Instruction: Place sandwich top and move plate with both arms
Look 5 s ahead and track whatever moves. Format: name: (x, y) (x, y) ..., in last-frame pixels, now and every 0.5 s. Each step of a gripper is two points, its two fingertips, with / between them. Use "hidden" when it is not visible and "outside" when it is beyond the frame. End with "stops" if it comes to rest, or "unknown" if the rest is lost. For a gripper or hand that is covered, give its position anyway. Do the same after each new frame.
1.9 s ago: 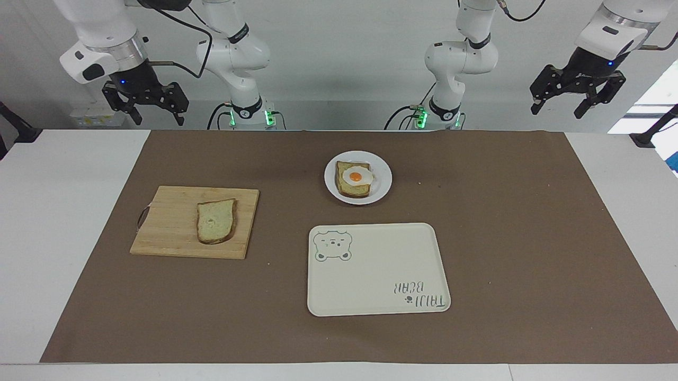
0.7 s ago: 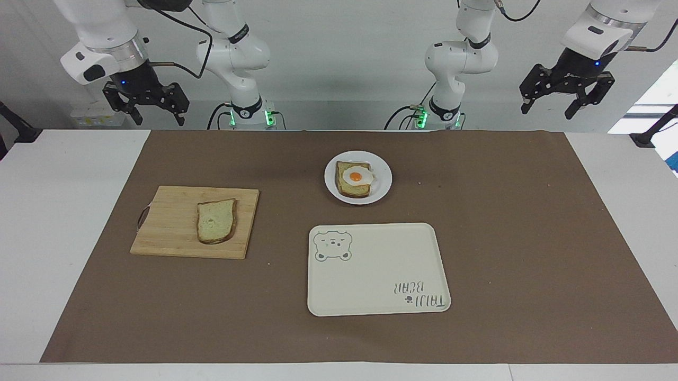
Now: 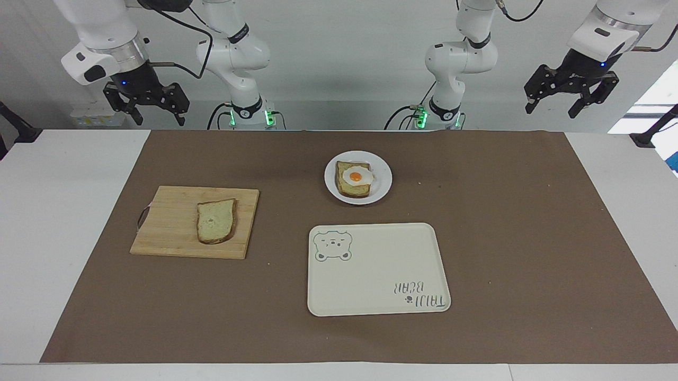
left gripper: (140, 124)/(181, 125) (141, 124)/(182, 125) (141, 124)/(182, 125) (142, 124)/(183, 125) (142, 127)/(184, 127) (145, 137)/(188, 135) (151, 167)/(190, 163) (149, 179)/(187, 174) (152, 194)/(188, 190) (156, 212)/(191, 208) (172, 222)/(205, 216)

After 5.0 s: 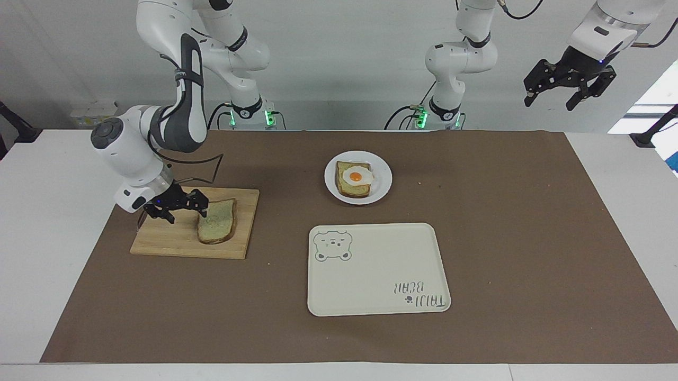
plain bread slice: (216, 221) (216, 221) (216, 221) (216, 221) (215, 222) (211, 220) (219, 201) (239, 186) (277, 179) (311, 180) (334, 177)
left gripper: (173, 222)/(206, 216) (181, 226)/(212, 220) (184, 226)/(214, 218) (196, 224)/(209, 220) (198, 223)/(204, 221) (193, 218)/(198, 216) (201, 199)/(205, 197) (222, 186)/(226, 183) (261, 181)/(265, 177) (296, 178)/(300, 174) (321, 174)/(326, 169)

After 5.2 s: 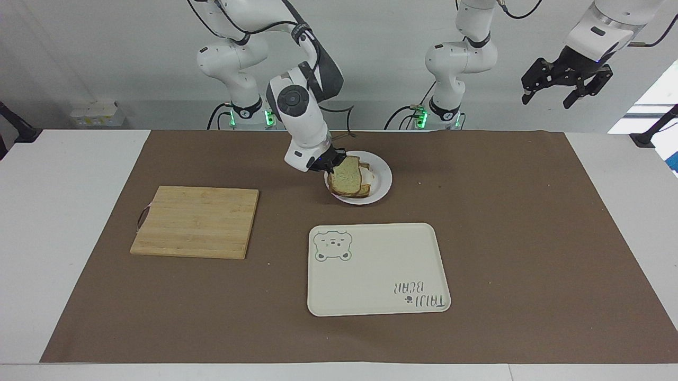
plain bread slice: (345, 176) (361, 176) stops
left gripper: (333, 173)/(339, 167) (347, 173)/(355, 166) (346, 174)/(356, 166) (322, 175)/(349, 168) (284, 170)/(318, 165) (244, 168)/(277, 168) (204, 168)/(236, 174) (181, 160)/(214, 166) (163, 151)/(199, 155) (149, 139)/(189, 141) (145, 130)/(186, 131)
right gripper: (524, 104)/(566, 108) (523, 104)/(565, 108) (523, 104)/(565, 108) (514, 102)/(556, 107) (512, 102)/(554, 107) (513, 102)/(554, 108) (514, 104)/(555, 110) (492, 115)/(529, 124) (459, 135)/(491, 147) (432, 150)/(459, 162) (415, 157)/(437, 170)

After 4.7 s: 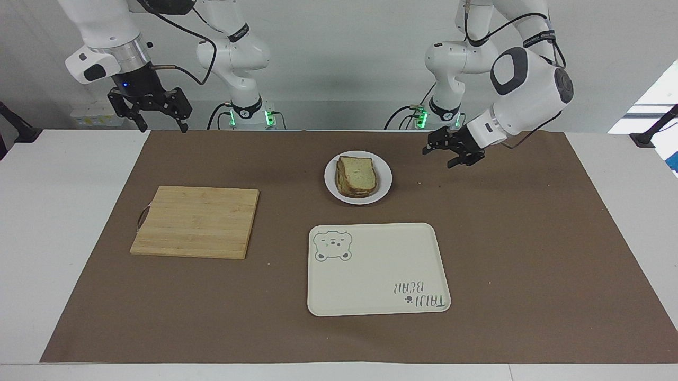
plain bread slice: (358, 175) (358, 175) (358, 175) (358, 175) (358, 175) (358, 175) (357, 172) (355, 160) (362, 162) (374, 167) (393, 186)
white round plate: (358, 178) (358, 178) (358, 178) (358, 178) (358, 178) (358, 178) (357, 177) (356, 175) (365, 177) (378, 183) (397, 203)
toast with fried egg: (354, 179) (354, 179) (354, 179) (354, 179) (354, 179) (354, 179) (353, 178) (351, 175) (358, 177) (371, 183) (389, 202)
right gripper: (423, 153)/(448, 166) (408, 161)/(426, 174) (388, 164)/(399, 176) (382, 167)/(388, 177) (380, 167)/(384, 174) (378, 166)/(382, 171) (378, 166)/(380, 170) (379, 165)/(382, 170) (387, 167)/(389, 172) (400, 174)/(403, 178) (419, 190)/(423, 196)

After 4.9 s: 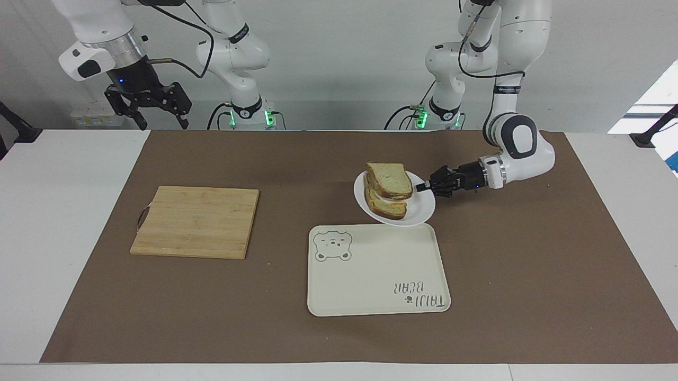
plain bread slice: (390, 181) (402, 202) (387, 224) (375, 243) (372, 253) stops
white round plate: (394, 198) (408, 221) (394, 242) (382, 261) (380, 272) stops
toast with fried egg: (386, 197) (399, 220) (385, 242) (374, 262) (373, 273) stops
right gripper: (416, 186)/(420, 192) (430, 205)/(433, 211) (417, 223)/(420, 228) (406, 240)/(409, 244) (404, 251)/(407, 255) (398, 250)/(401, 255) (398, 246)/(410, 255) (420, 231)/(446, 243) (461, 199)/(495, 212) (502, 158)/(544, 169) (524, 124)/(568, 132)

